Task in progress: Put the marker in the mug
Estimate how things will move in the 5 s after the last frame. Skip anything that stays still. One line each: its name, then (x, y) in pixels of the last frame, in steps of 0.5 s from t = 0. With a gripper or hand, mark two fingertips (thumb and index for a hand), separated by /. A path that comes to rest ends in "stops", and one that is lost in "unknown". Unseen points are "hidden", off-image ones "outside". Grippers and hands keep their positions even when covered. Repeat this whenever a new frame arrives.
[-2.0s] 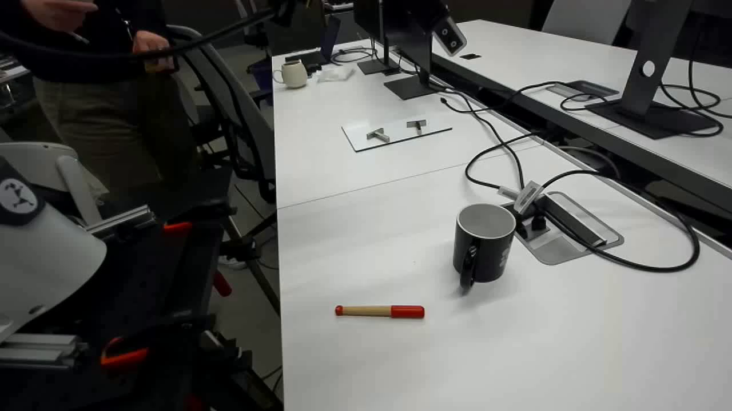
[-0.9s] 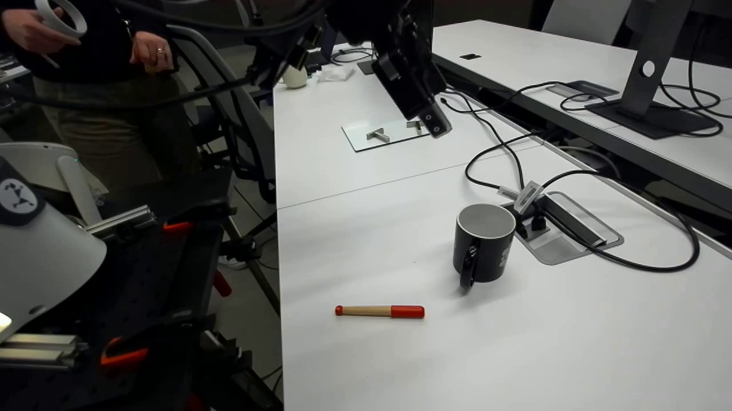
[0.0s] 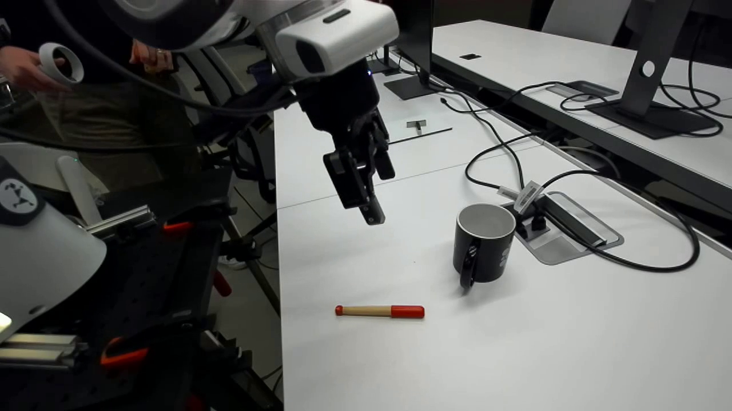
white VR controller: (58, 64) (63, 75) (71, 38) (76, 15) (69, 57) (67, 81) (64, 1) (65, 27) (70, 57) (73, 47) (73, 19)
human hand on the left: (53, 62)/(65, 90) (60, 72)/(75, 100) (67, 39)/(87, 60) (71, 18)/(95, 36) (64, 55)/(82, 82) (64, 79)/(75, 107) (63, 6)/(87, 18) (64, 25)/(96, 50) (67, 56)/(97, 81) (69, 46)/(101, 72) (70, 15)/(99, 42)
gripper: (382, 220)/(391, 179) (361, 242)/(373, 201) (424, 187)/(426, 147) (482, 99)/(471, 63) (453, 138)/(450, 99) (396, 198)/(405, 157) (380, 222)/(393, 180) (379, 221)/(390, 179) (375, 228)/(378, 186) (359, 300)/(368, 250) (363, 305)/(372, 255)

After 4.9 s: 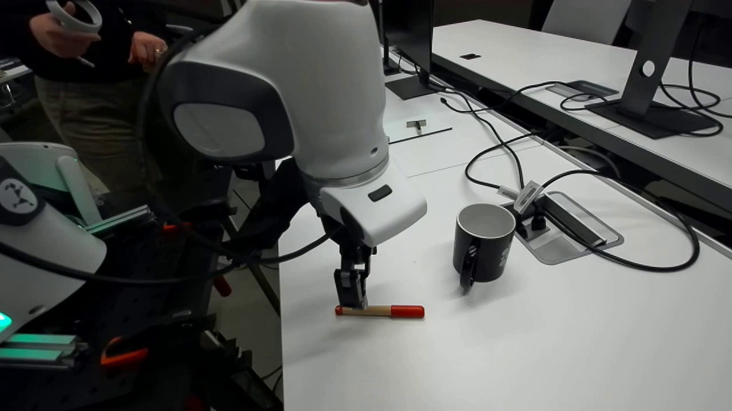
wooden marker with red cap: (380, 311) (380, 311) (380, 311) (380, 311) (381, 306) (381, 306) (382, 308) (393, 298) (418, 279) (445, 256) (450, 241)
white VR controller: (72, 15) (75, 29) (71, 36) (65, 37) (63, 37) (54, 17) hidden hidden hidden hidden (67, 3)
human hand on the left: (69, 11)/(98, 38) (73, 25)/(100, 52) (69, 32)/(96, 60) (64, 32)/(90, 60) (61, 31)/(87, 59) (52, 11)/(78, 39) (54, 1)/(78, 13) (63, 0)/(83, 5) (68, 0)/(87, 3) (67, 1)/(88, 5) (64, 6)/(90, 18)
gripper: (363, 305)/(372, 255) (363, 307)/(372, 257) (352, 318)/(363, 269) (346, 324)/(357, 277) (351, 317)/(356, 293) (352, 314)/(356, 298) (350, 321)/(354, 305) (357, 313)/(360, 297) (384, 302)/(385, 286) (409, 282)/(408, 266) (411, 273)/(410, 258)

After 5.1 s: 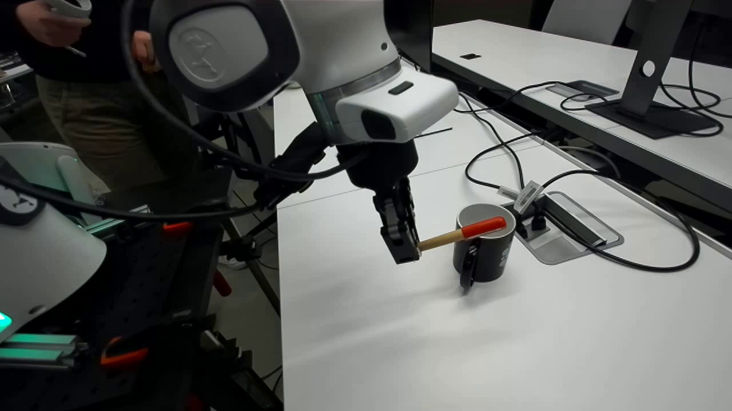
wooden marker with red cap: (452, 236) (490, 206) (524, 174) (533, 139) (534, 136) (556, 121) (592, 99) (654, 52) (587, 49) (546, 106) (535, 132)
white VR controller: (67, 3) (84, 0) (95, 2) (85, 8) (60, 9) (46, 9) (38, 10) (34, 12) (18, 22) (15, 26) (21, 21)
human hand on the left: (63, 7)/(90, 22) (77, 2)/(104, 12) (89, 3)/(116, 14) (81, 5)/(110, 24) (53, 7)/(80, 26) (38, 7)/(64, 26) (30, 6)/(55, 25) (31, 8)/(59, 32) (17, 16)/(46, 45) (13, 21)/(40, 50) (18, 18)/(46, 43)
gripper: (418, 263)/(416, 248) (453, 239)/(449, 225) (496, 211)/(490, 198) (498, 173)/(491, 162) (503, 172)/(496, 160) (549, 139)/(540, 127) (570, 125)/(561, 113) (614, 104)/(603, 93) (558, 91)/(548, 82) (519, 139)/(510, 128) (496, 183)/(487, 170)

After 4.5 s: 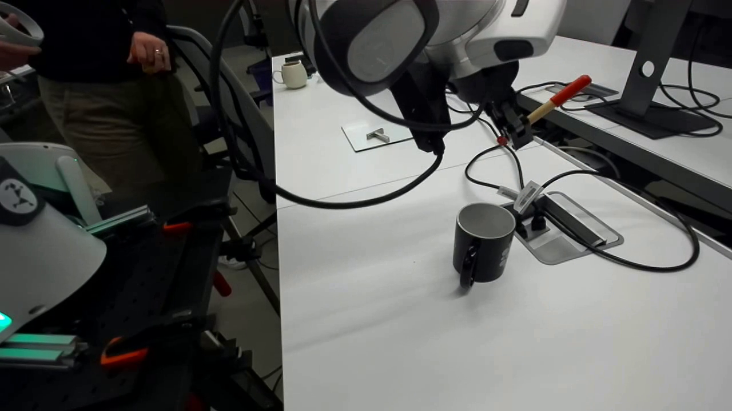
wooden marker with red cap: (543, 110) (534, 133) (525, 157) (516, 180) (511, 187) (507, 194) (509, 196) (497, 226) (487, 232) stops
white VR controller: (15, 26) (22, 21) (29, 15) (36, 10) (53, 8) (69, 6) (77, 4) (78, 2) hidden hidden hidden
human hand on the left: (13, 22)/(40, 50) (18, 18)/(46, 43) (24, 15)/(53, 35) (30, 11)/(59, 28) (44, 9)/(75, 24) (59, 7)/(91, 20) (67, 5)/(102, 17) (68, 4)/(105, 15) (69, 1)/(101, 10) outside outside
gripper: (518, 143)/(509, 132) (494, 185)/(486, 172) (491, 199)/(483, 186) (489, 209)/(481, 195) (488, 209)/(480, 195) (479, 221)/(473, 207) (481, 224)/(474, 210) (483, 232)/(470, 202) (485, 234)/(466, 189) (489, 227)/(469, 183) (504, 210)/(481, 165)

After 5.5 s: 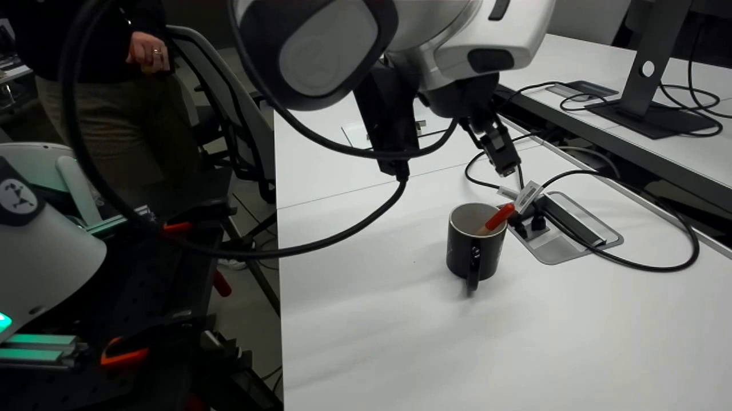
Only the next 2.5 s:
gripper: (507, 170)/(477, 129) (428, 185)/(398, 148) (430, 181)/(401, 142) (502, 134)/(462, 96) (547, 88)/(501, 51) (546, 88)/(502, 50)

